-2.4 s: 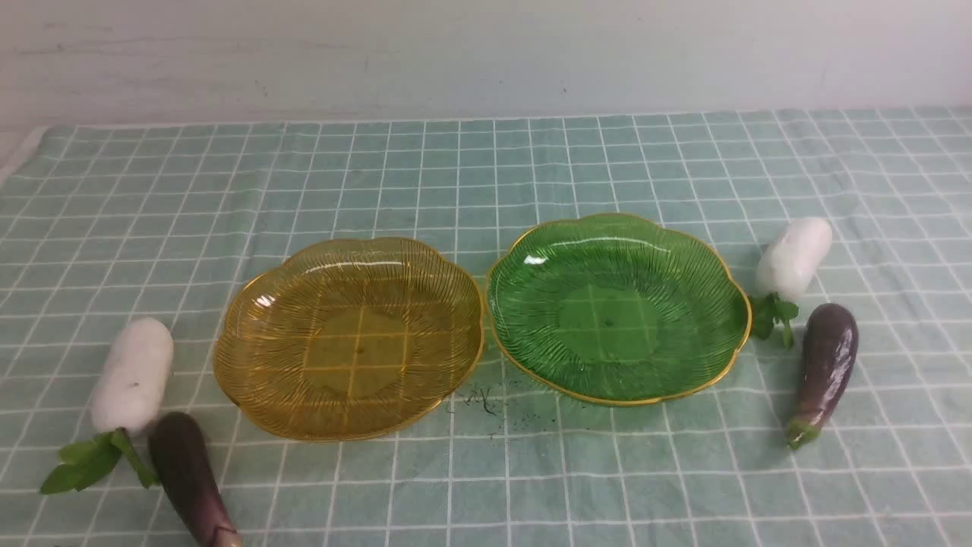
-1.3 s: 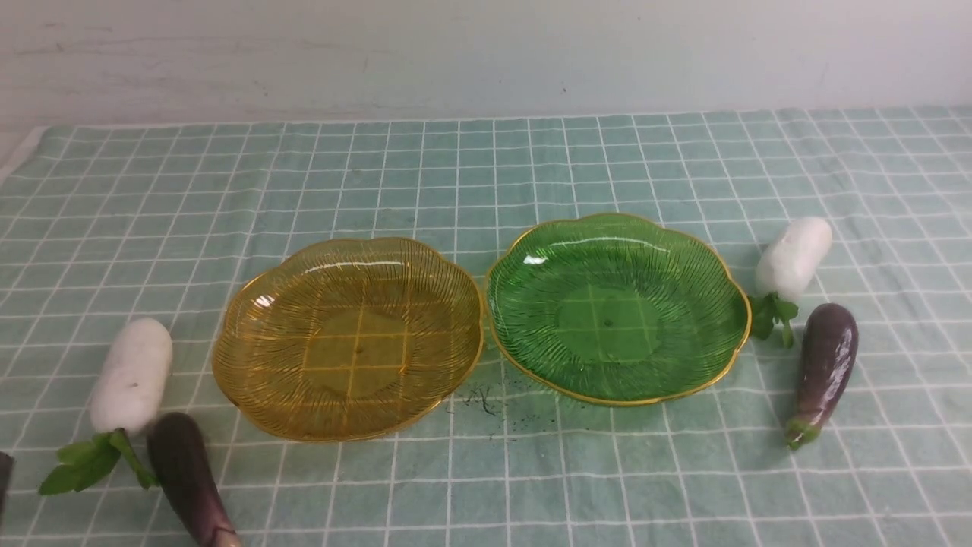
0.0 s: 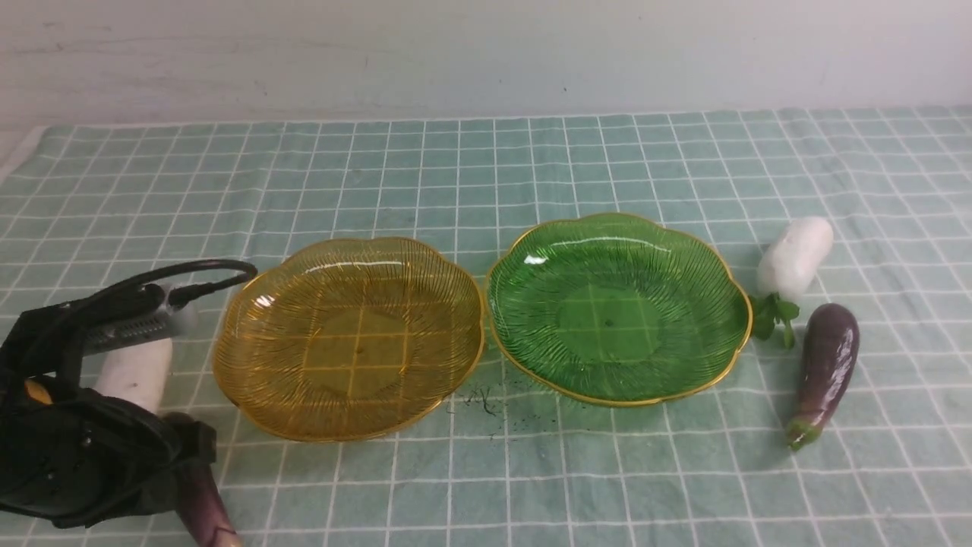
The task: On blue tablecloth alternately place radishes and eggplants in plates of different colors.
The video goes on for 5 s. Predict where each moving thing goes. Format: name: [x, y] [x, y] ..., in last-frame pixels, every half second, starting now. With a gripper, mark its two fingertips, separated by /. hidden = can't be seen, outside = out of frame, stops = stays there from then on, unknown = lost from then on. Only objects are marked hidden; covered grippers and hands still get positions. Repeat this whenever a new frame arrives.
purple eggplant with pale stem: [191, 480] [191, 480] [199, 471] [269, 344] [325, 304] [330, 341] [326, 350] [334, 365] stops
purple eggplant with green stem: [825, 371] [825, 371] [825, 371] [825, 371] [825, 372] [775, 298] [614, 244] [440, 289] [435, 311] stops
white radish with green leaves: [121, 400] [121, 400] [121, 400] [121, 400] [121, 400] [121, 400] [121, 400] [121, 400] [126, 399] [165, 399] [166, 401]
robot's left gripper: [166, 496]/[171, 495] [163, 534]/[235, 517] [186, 531]/[223, 522] [238, 344]/[275, 341] [316, 337]/[346, 340] [296, 336]/[335, 340] [119, 318]/[119, 318] [68, 407]/[69, 407] [53, 401]/[53, 400] [63, 391]/[126, 379] [93, 393]/[171, 373]
robot's right gripper: outside outside outside [923, 344]/[946, 347] [807, 356]/[872, 367] [830, 360]/[872, 366] [546, 252]/[582, 252] [413, 286]/[446, 286] [416, 283]/[468, 283] [520, 125]/[537, 121] [549, 79]/[558, 77]

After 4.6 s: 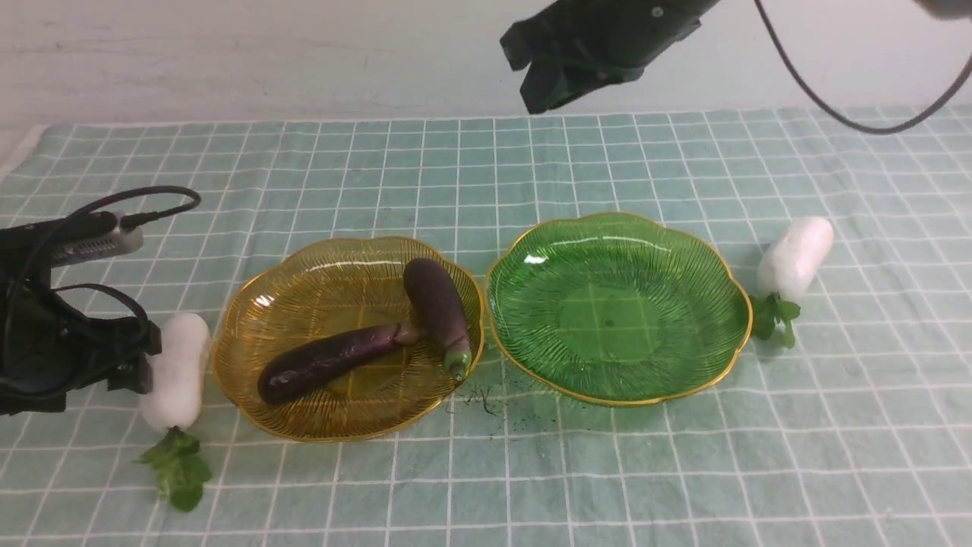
white radish with green leaves: [175, 400] [164, 401] [251, 276] [416, 176] [585, 284] [583, 325] [573, 322] stops
white radish with green leaves: [790, 272] [790, 272] [790, 272] [790, 272] [790, 273] [805, 258] [866, 172] [697, 281] [638, 311] [646, 313] [646, 313]
robot's left gripper: [70, 395]/[144, 380] [100, 395]/[176, 374] [116, 359]/[170, 344] [415, 206]/[466, 202] [563, 296]/[608, 298] [548, 319]/[602, 320] [409, 158]/[409, 158] [262, 212]/[262, 212] [146, 346]/[146, 346] [171, 345]/[171, 345] [182, 282]/[182, 282]
robot's right gripper: [530, 101]/[541, 99] [549, 79]/[559, 77] [626, 35]/[636, 31] [908, 56]/[920, 57] [817, 216]/[857, 231] [773, 263]/[815, 281] [825, 154]/[875, 174] [662, 265]/[711, 278] [727, 200]/[783, 202] outside outside

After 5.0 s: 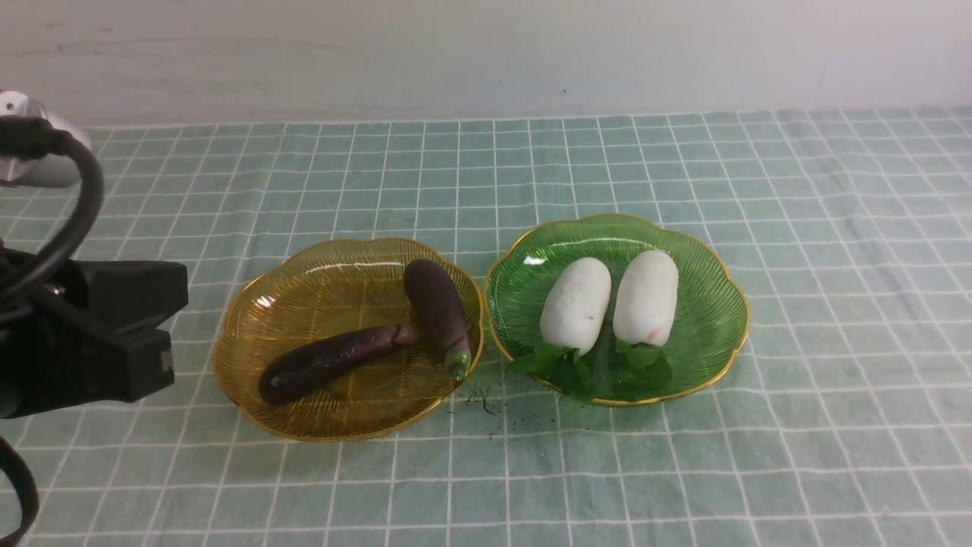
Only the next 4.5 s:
robot's left gripper: [182, 282]/[182, 282] [96, 396]/[96, 396] [70, 428]/[70, 428] [43, 495]/[43, 495] outside stops

